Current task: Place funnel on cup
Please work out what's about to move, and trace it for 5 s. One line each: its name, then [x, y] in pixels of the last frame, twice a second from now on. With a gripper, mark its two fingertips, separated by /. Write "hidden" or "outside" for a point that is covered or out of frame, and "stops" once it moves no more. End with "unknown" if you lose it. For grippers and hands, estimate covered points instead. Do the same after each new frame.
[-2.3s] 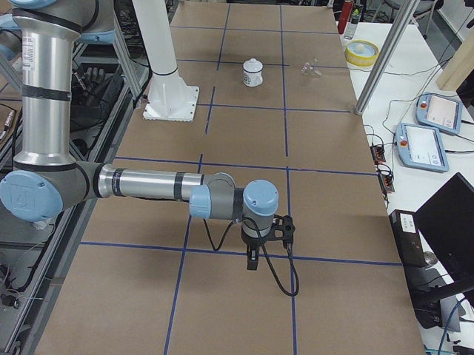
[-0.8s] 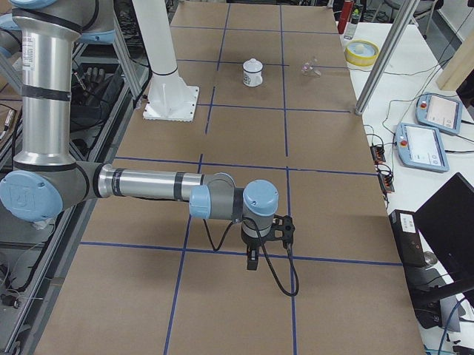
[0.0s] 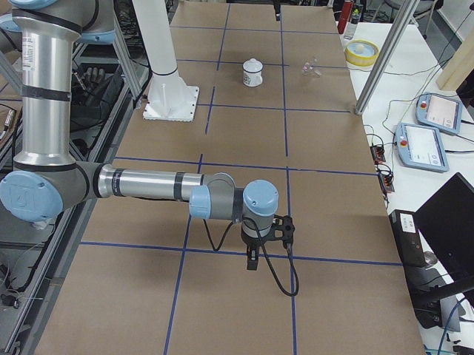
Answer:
white lid with knob: [253, 65] [253, 65] [253, 65] [253, 65] [253, 65] [253, 65] [253, 65] [253, 64] [254, 57] [250, 54] [242, 54]
robot's left gripper: [276, 19]/[276, 24] [268, 45]/[270, 51] [257, 57]/[260, 64] [252, 60]/[255, 69] [251, 61]/[254, 69] [250, 59]/[252, 67] [250, 59]/[253, 68] [251, 63]/[252, 66] [252, 59]/[253, 62] [245, 38]/[246, 41] [239, 42]/[239, 45]

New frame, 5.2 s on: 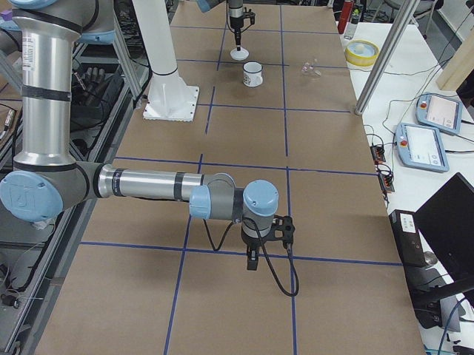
white lid with knob: [239, 53] [238, 57] [236, 61] [236, 65] stops
robot's left gripper: [238, 51]/[238, 54] [234, 59]/[234, 62] [235, 61]/[235, 63] [235, 61]/[235, 64] [244, 52]/[245, 59] [265, 37]/[272, 40] [288, 50]/[300, 46] [299, 61]/[311, 56] [304, 65]/[315, 60] [309, 66]/[318, 62] [318, 60]/[318, 60]

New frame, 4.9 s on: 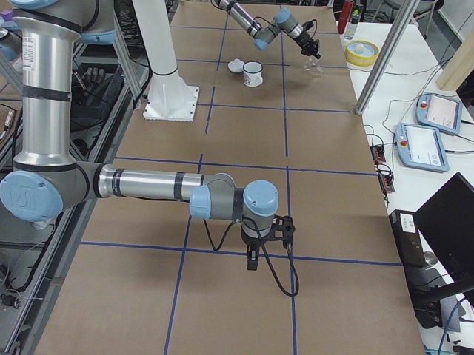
clear funnel: [313, 67] [320, 54] [309, 44] [280, 38] [257, 39] [248, 54] [250, 61] stops
robot's left gripper: [317, 61]/[317, 61] [324, 49]/[324, 49] [317, 37]/[317, 36] [289, 24]/[290, 24] [259, 44]/[260, 44] [254, 60]/[254, 61] [255, 67]/[256, 67] [255, 71]/[256, 72] [254, 73]/[254, 73] [253, 71]/[256, 74] [256, 59]/[263, 66]

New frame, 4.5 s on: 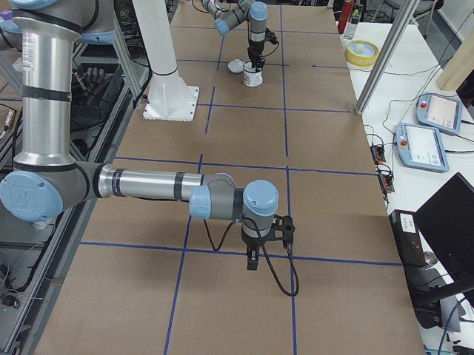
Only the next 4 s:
robot's left gripper: [252, 71]/[256, 74] [256, 58]/[263, 66] [274, 29]/[277, 36] outside/[279, 4] outside outside stops

